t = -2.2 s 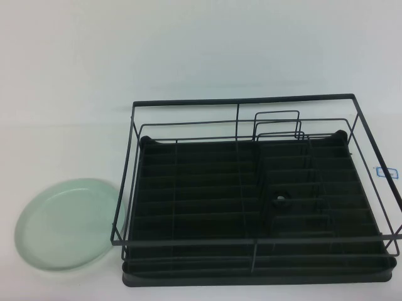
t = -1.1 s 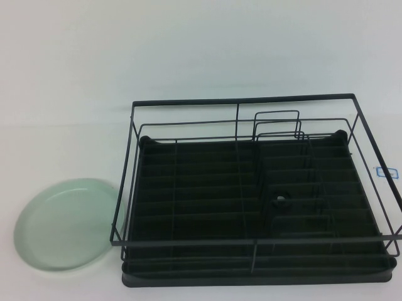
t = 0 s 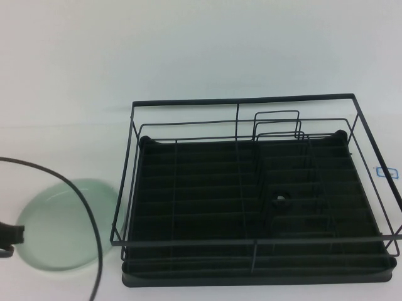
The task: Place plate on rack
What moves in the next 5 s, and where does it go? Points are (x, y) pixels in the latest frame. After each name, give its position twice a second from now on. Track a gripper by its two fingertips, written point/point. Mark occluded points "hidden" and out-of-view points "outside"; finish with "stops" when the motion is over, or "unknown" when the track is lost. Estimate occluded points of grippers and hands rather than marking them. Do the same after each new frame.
pale green plate: (70, 224) (70, 224) (70, 224) (70, 224) (67, 216) (42, 164) (127, 133) (242, 133) (274, 131) (275, 132) (283, 119)
robot's left gripper: (2, 213)/(20, 211) (6, 197)/(27, 193) (16, 190)/(34, 186) (31, 206)/(48, 202) (42, 203)/(42, 203) outside (91, 80)/(91, 80) (211, 79)/(211, 79) (221, 76)/(221, 76) (224, 79)/(224, 79) (226, 94)/(246, 100)
robot's right gripper: outside outside outside outside outside outside outside (382, 138)/(401, 128) (361, 132)/(377, 128) (323, 141)/(329, 139) (329, 134)/(333, 132)

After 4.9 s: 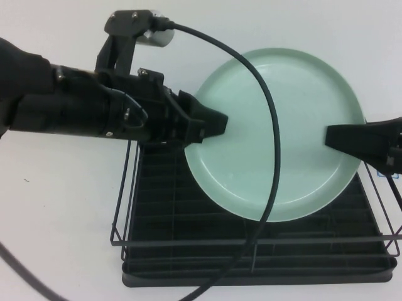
pale green plate: (275, 135) (316, 56) (311, 60) (302, 72) (291, 97) (280, 114) (277, 117) (276, 121) (275, 120) (275, 119) (275, 117)
robot's left gripper: (230, 94)/(245, 97) (173, 71)/(175, 72) (79, 125)/(79, 125) (64, 146)/(64, 146) (64, 146)/(64, 146) (64, 146)/(64, 146) (64, 146)/(64, 146) (64, 146)/(64, 146) (63, 145)/(64, 145) (63, 145)/(64, 145) (17, 132)/(17, 132)
robot's right gripper: (328, 135)/(331, 134) (371, 47)/(378, 43) (341, 36)/(345, 28) (327, 50)/(330, 42) (316, 73)/(318, 66) (296, 93)/(297, 87) (295, 97)/(296, 90) (292, 106)/(299, 84) (293, 87)/(307, 60) (290, 80)/(307, 54) (315, 3)/outside

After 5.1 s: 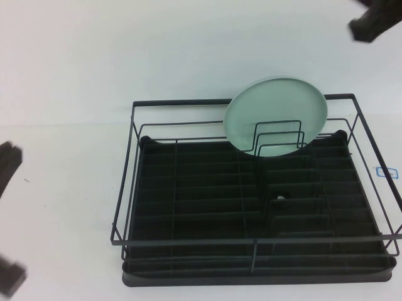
robot's left gripper: outside outside outside (4, 273)/(4, 273) (6, 274)/(6, 274) outside outside outside outside outside outside
robot's right gripper: outside (387, 88)/(389, 86) outside outside outside outside outside outside outside outside outside

